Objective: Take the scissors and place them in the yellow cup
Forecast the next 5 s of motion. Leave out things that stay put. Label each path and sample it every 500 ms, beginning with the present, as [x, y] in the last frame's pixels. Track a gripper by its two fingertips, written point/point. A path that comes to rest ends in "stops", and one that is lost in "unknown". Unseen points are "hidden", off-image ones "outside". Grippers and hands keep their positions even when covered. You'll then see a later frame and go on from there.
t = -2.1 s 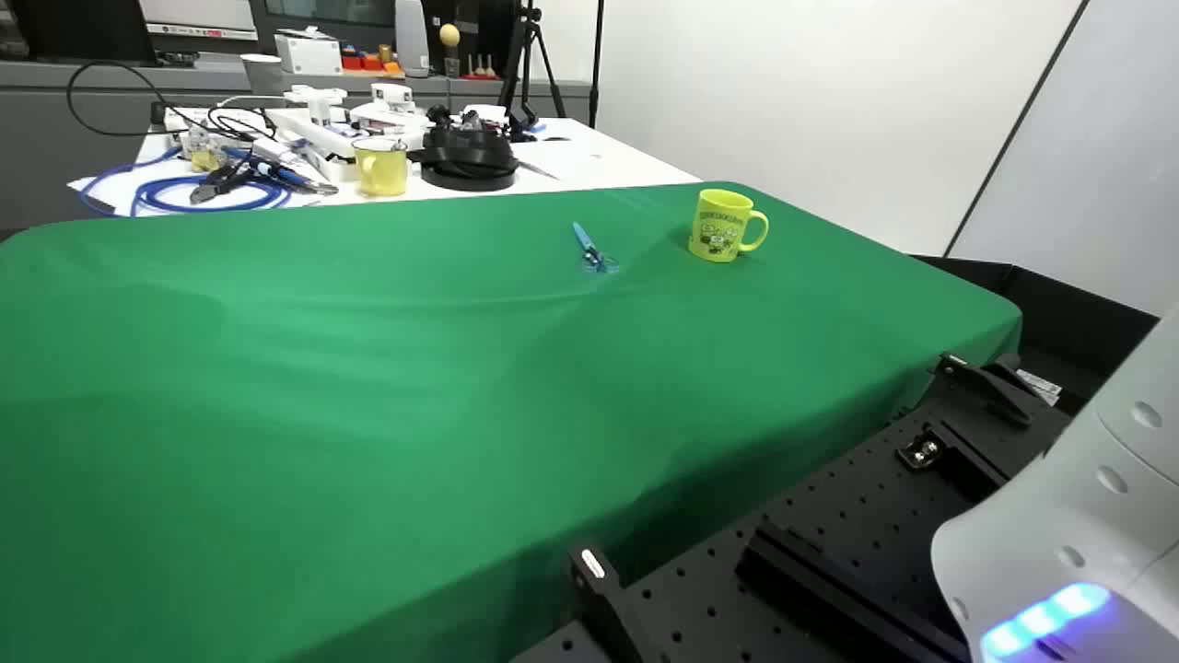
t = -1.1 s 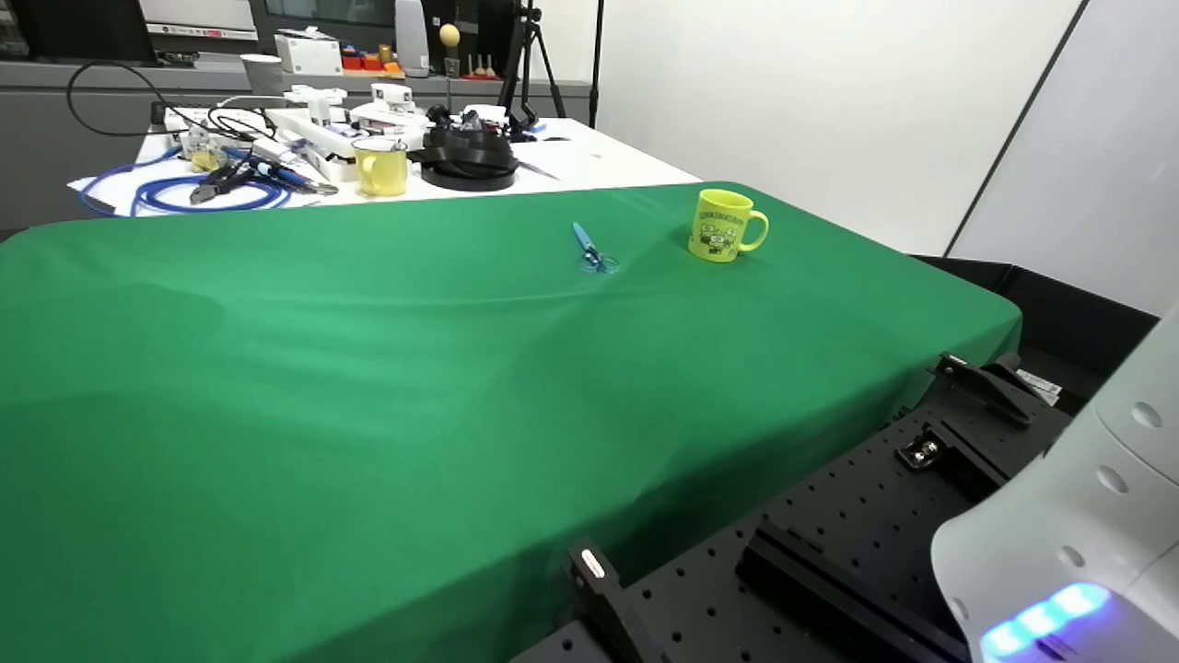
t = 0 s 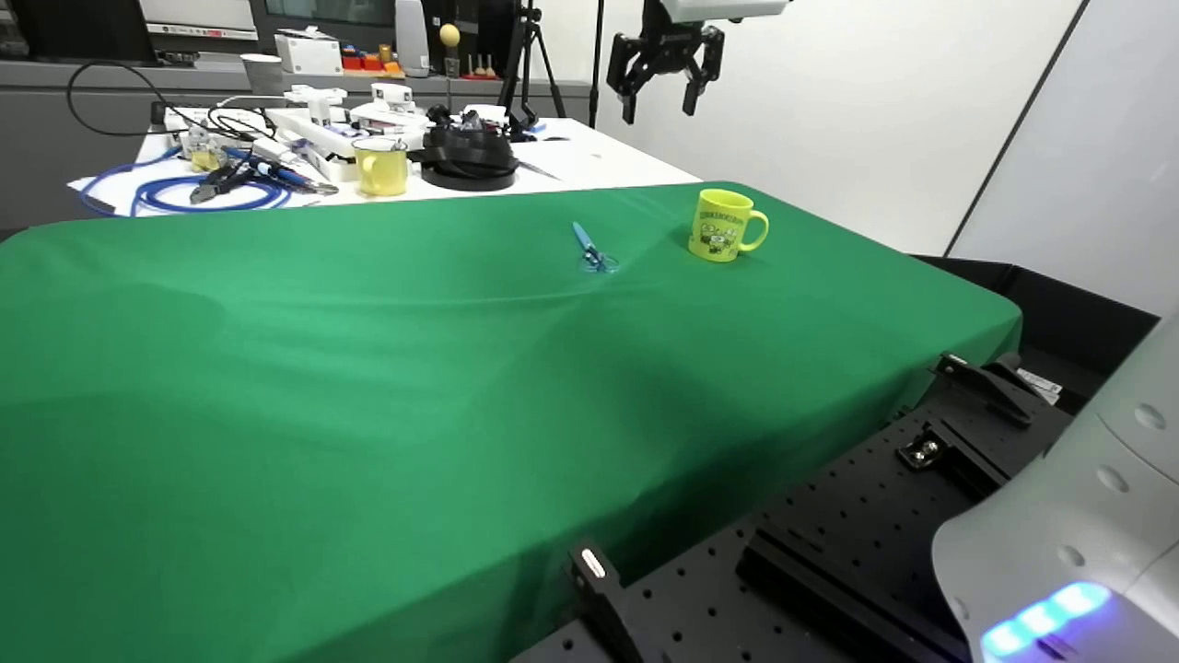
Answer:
blue scissors: [591, 250] [591, 250] [591, 250] [591, 250] [591, 251] [589, 252] [586, 252] [585, 246] [593, 219] [607, 185] [614, 153]
gripper: [686, 110]/[631, 118] [612, 185]/[561, 186] [597, 205]/[547, 203] [604, 218]/[554, 216] [602, 227]/[552, 226] [593, 239]/[557, 239] [580, 239]/[568, 239] [579, 235]/[568, 235] [586, 206]/[575, 207] [600, 181]/[589, 182] [605, 161]/[594, 162]

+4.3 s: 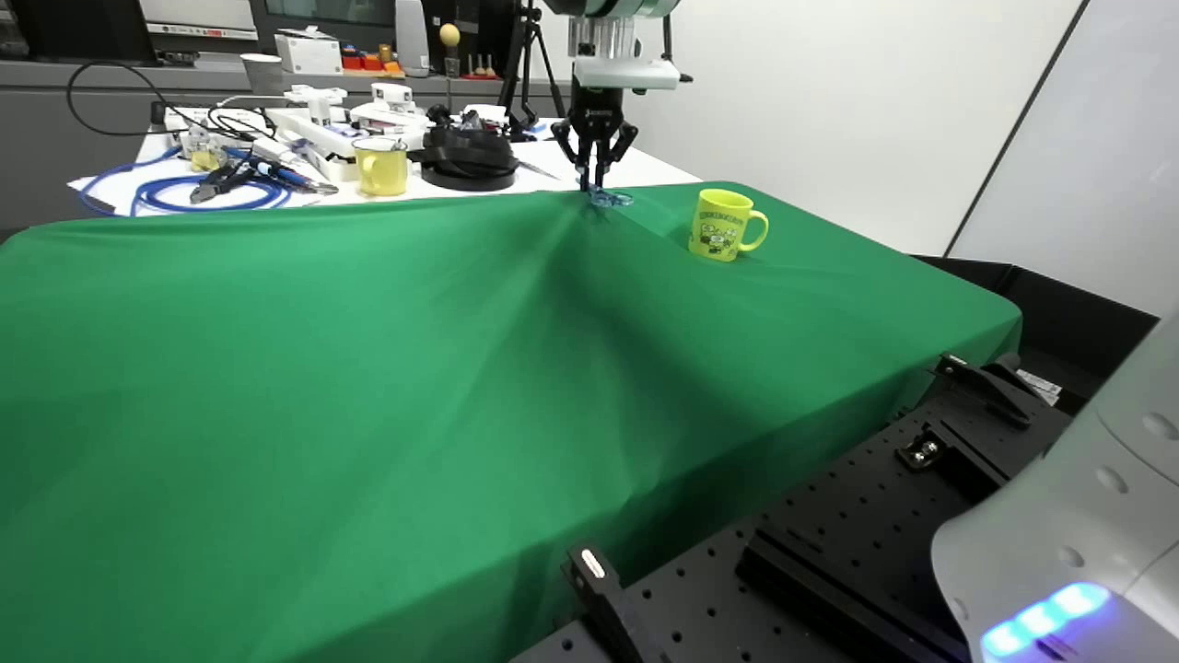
blue scissors: [604, 195] [612, 163] [619, 131] [629, 102] [677, 109] [708, 118] [722, 129] [735, 141] [729, 152] [727, 158] [722, 172]
gripper: [597, 188]/[586, 188] [603, 169]/[593, 170] [608, 138]/[598, 139] [619, 96]/[608, 97] [669, 113]/[659, 113] [709, 132]/[697, 131] [727, 149]/[715, 145] [733, 165]/[722, 161] [728, 175]/[717, 171] [727, 178]/[715, 174] [725, 184]/[707, 178]

